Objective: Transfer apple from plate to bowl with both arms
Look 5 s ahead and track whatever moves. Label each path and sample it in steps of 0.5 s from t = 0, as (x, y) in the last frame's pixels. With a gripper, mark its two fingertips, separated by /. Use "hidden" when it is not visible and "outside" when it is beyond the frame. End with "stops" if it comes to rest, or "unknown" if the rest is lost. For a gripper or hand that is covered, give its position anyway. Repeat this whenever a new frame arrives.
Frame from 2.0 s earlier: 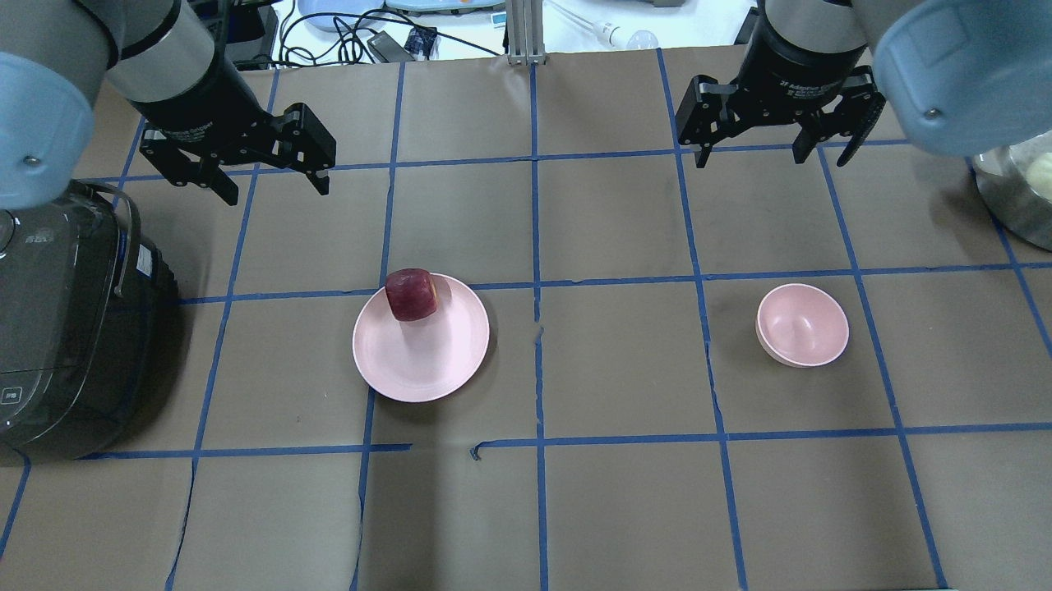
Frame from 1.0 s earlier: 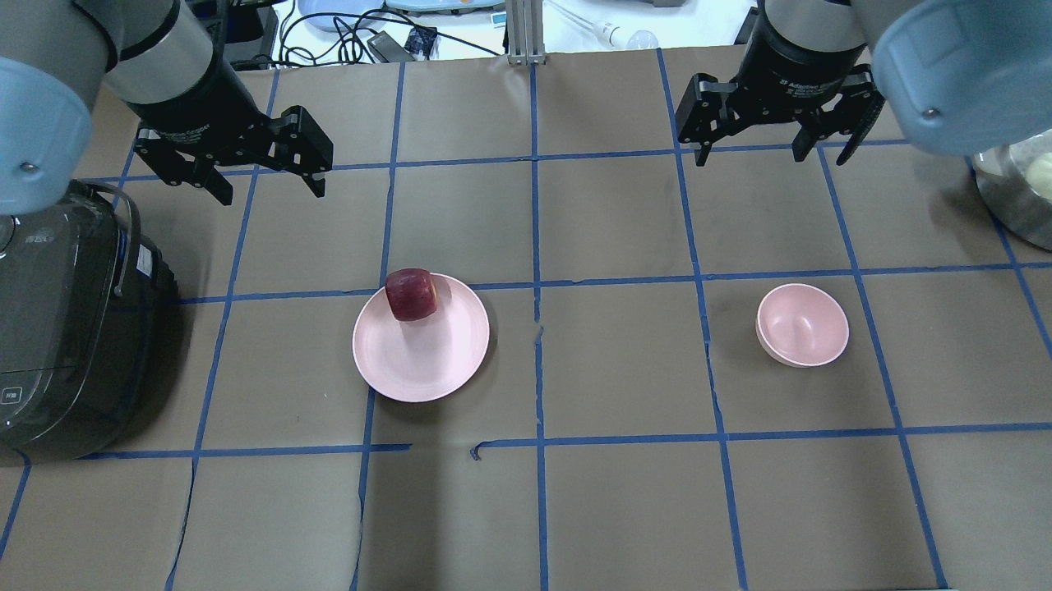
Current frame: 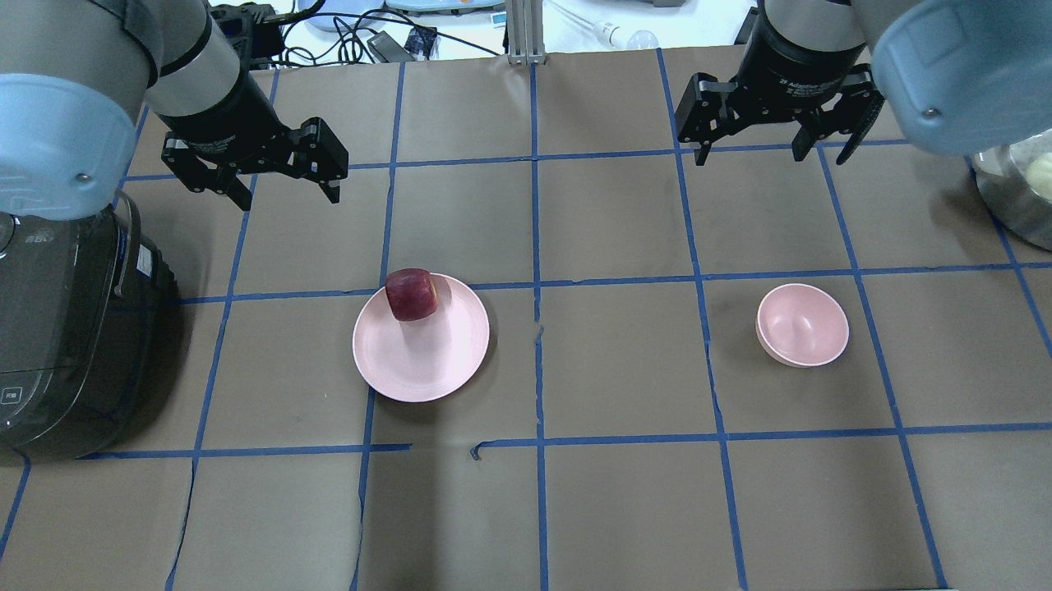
dark red apple: (411, 294) (411, 294) (411, 294) (411, 294) (413, 284) (415, 269) (420, 256) (435, 258) (450, 259) stops
small pink bowl: (802, 325) (802, 325) (802, 325) (802, 325) (802, 325) (802, 325) (797, 324) (758, 315) (720, 307) (684, 308) (651, 314)
robot's left gripper: (252, 205)/(334, 196) (260, 211)/(340, 203) (329, 244)/(399, 232) (377, 291)/(437, 277) (390, 313)/(445, 299) (396, 303)/(438, 293) (400, 270)/(447, 262) (424, 271)/(472, 262) (438, 274)/(486, 264) stops
robot's right gripper: (702, 155)/(793, 153) (702, 156)/(792, 153) (702, 157)/(792, 154) (717, 171)/(803, 166) (813, 222)/(888, 214) (840, 290)/(905, 284) (815, 319)/(868, 315) (834, 322)/(840, 321) (788, 312)/(792, 311) (686, 301)/(689, 301) (659, 318)/(665, 318)

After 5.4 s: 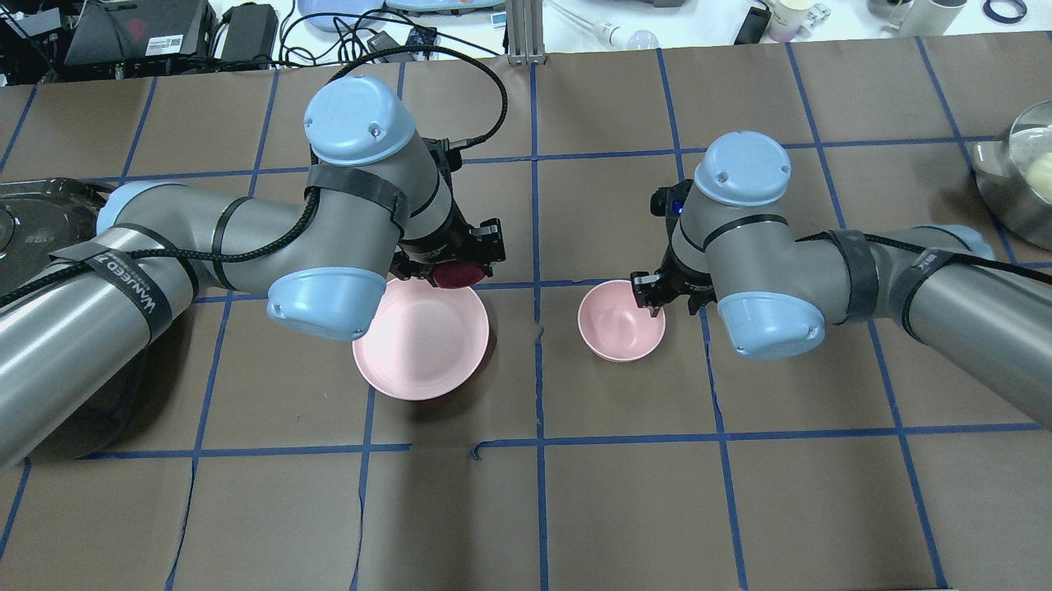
dark red apple: (455, 264) (496, 271) (582, 284) (620, 308) (617, 317) stops
robot's left gripper: (440, 281)/(488, 270) (477, 289)/(524, 275) (568, 297)/(614, 280) (605, 324)/(650, 308) (602, 331)/(657, 313) (561, 289)/(623, 269) (427, 249)/(493, 235) (296, 215)/(374, 211) (221, 188)/(310, 183) stops
robot's right gripper: (656, 306)/(691, 305) (675, 250)/(749, 246) (700, 162)/(793, 156) (693, 168)/(783, 162) (687, 157)/(775, 152) (685, 137)/(773, 139) stops

